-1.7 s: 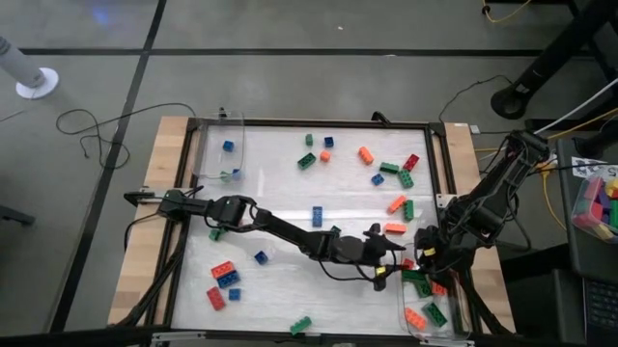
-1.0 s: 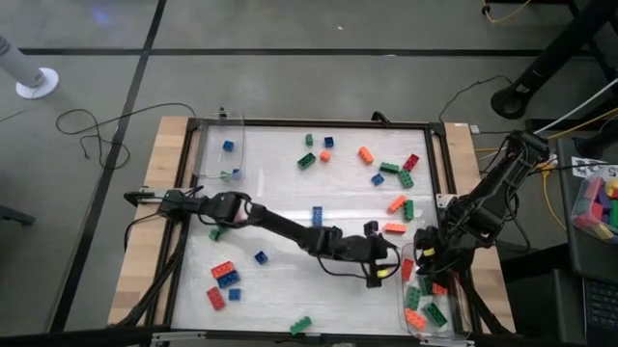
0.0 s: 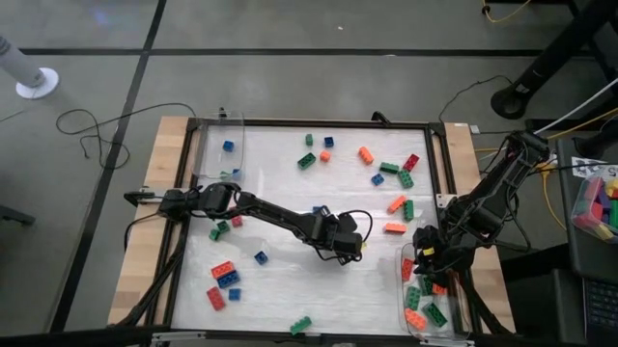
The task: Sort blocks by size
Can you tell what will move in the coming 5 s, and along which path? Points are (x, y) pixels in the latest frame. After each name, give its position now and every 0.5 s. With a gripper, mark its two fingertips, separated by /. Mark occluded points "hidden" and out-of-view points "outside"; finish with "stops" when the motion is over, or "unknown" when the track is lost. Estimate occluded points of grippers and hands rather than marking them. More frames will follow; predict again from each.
long green brick: hidden hidden hidden hidden hidden hidden (382, 280) (382, 282) (385, 287) (403, 281) (419, 271)
robot's left gripper: (339, 225)/(346, 237) (324, 219)/(330, 232) (326, 224)/(335, 234) (324, 232)/(334, 242) (327, 237)/(331, 242) (355, 256)/(357, 262) (374, 274)/(375, 280) (377, 275)/(377, 283) (373, 273)/(373, 284) (357, 261)/(358, 271) (341, 244)/(343, 252)
robot's right gripper: (414, 273)/(414, 264) (414, 273)/(414, 264) (414, 273)/(414, 264) (415, 272)/(414, 264) (404, 261)/(403, 251) (401, 262)/(397, 252) (392, 276)/(387, 267) (388, 283)/(383, 276) (389, 286)/(385, 279) (410, 284)/(405, 276) (429, 272)/(428, 263)

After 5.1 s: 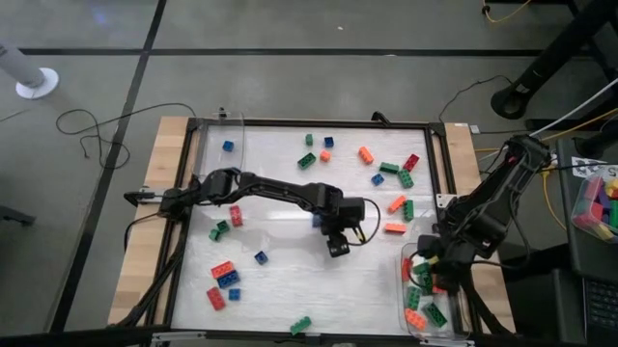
robot's left gripper: (337, 240)/(339, 248) (324, 217)/(328, 226) (287, 228)/(290, 238) (278, 256)/(281, 266) (260, 250)/(268, 262) (253, 248)/(258, 260) (256, 249)/(259, 263) (259, 245)/(260, 252) (263, 196)/(265, 204) (228, 153)/(235, 159) (224, 148)/(235, 155)
robot's right gripper: (430, 273)/(429, 263) (433, 275)/(434, 262) (424, 271)/(425, 258) (422, 272)/(423, 258) (423, 272)/(423, 258) (423, 272)/(423, 258) (423, 272)/(423, 258) (422, 272)/(423, 258) (409, 265)/(410, 251) (397, 219)/(402, 205) (389, 182)/(395, 170)

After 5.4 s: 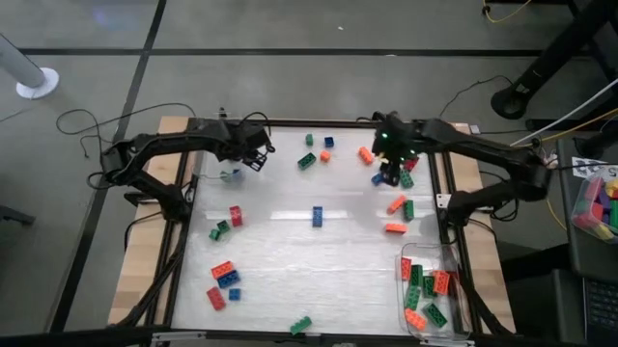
robot's left gripper: (237, 146)/(247, 153) (248, 149)/(258, 156) (251, 153)/(261, 161) (253, 153)/(262, 161) (256, 152)/(265, 160) (258, 151)/(267, 159) (260, 154)/(269, 162) (264, 162)/(273, 171) (267, 168)/(275, 178) (279, 171)/(287, 180) (296, 182)/(303, 192)
robot's right gripper: (382, 170)/(386, 159) (391, 167)/(396, 157) (388, 169)/(393, 160) (388, 169)/(392, 159) (385, 172)/(390, 163) (387, 172)/(391, 161) (385, 167)/(389, 159) (386, 163)/(387, 162) (385, 167)/(385, 166) (387, 166)/(387, 166) (390, 174)/(390, 174)

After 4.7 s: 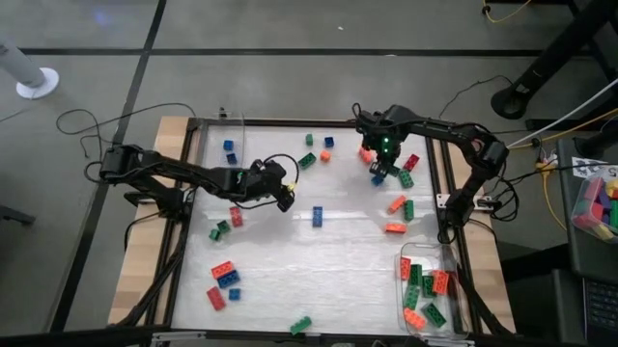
long green brick: (390, 169) hidden hidden hidden hidden hidden hidden hidden hidden hidden (413, 302)
long red brick: (236, 216) (236, 216) hidden (236, 216) hidden hidden hidden hidden hidden hidden (296, 266)
robot's left gripper: (285, 177)/(293, 185) (301, 185)/(307, 196) (308, 202)/(312, 214) (302, 227)/(303, 241) (256, 226)/(264, 234) (227, 213)/(239, 216) (232, 212)/(244, 214) (230, 214)/(241, 217) (272, 222)/(277, 226) (308, 245)/(307, 252) (302, 263)/(298, 271)
robot's right gripper: (388, 164)/(388, 164) (392, 189)/(392, 189) (412, 247)/(412, 247) (417, 291)/(419, 286) (408, 294)/(414, 281) (401, 291)/(406, 278) (396, 292)/(402, 279) (394, 291)/(399, 278) (371, 280)/(375, 265) (343, 267)/(343, 253) (307, 273)/(300, 260)

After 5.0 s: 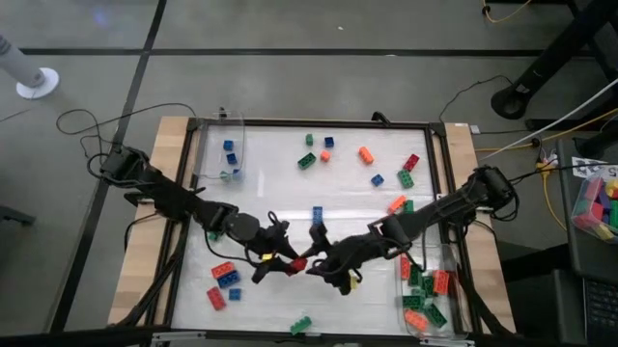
robot's left gripper: (302, 263)/(298, 271) (302, 263)/(298, 272) (301, 263)/(297, 272) (299, 267)/(295, 276) (300, 266)/(295, 276) (299, 267)/(295, 276) (299, 260)/(294, 273) (295, 245)/(294, 257) (280, 238)/(280, 250) (234, 222)/(238, 233) (223, 214)/(228, 225)
robot's right gripper: (307, 273)/(300, 260) (301, 278)/(293, 267) (300, 272)/(292, 261) (300, 271)/(293, 260) (300, 272)/(292, 262) (297, 272)/(293, 267) (319, 268)/(315, 262) (395, 268)/(394, 260) (424, 282)/(425, 273) (425, 283)/(427, 274) (426, 286)/(429, 278)

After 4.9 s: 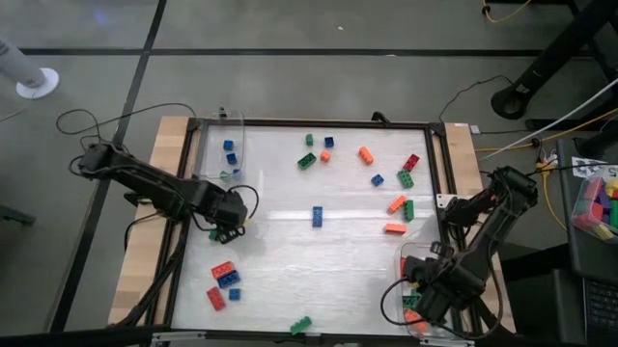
robot's left gripper: (223, 214)/(229, 225) (221, 217)/(227, 228) (220, 222)/(226, 232) (248, 228)/(250, 234) (269, 179)/(272, 186) (232, 144)/(239, 150) (218, 147)/(226, 151) (214, 139)/(225, 146) (221, 141)/(231, 148) (221, 141)/(231, 148) (229, 148)/(238, 155)
robot's right gripper: (423, 282)/(426, 274) (429, 287)/(434, 274) (428, 290)/(434, 273) (419, 293)/(424, 278) (395, 295)/(398, 281) (364, 266)/(369, 252) (330, 236)/(338, 226) (322, 230)/(331, 220) (311, 212)/(322, 207) stops

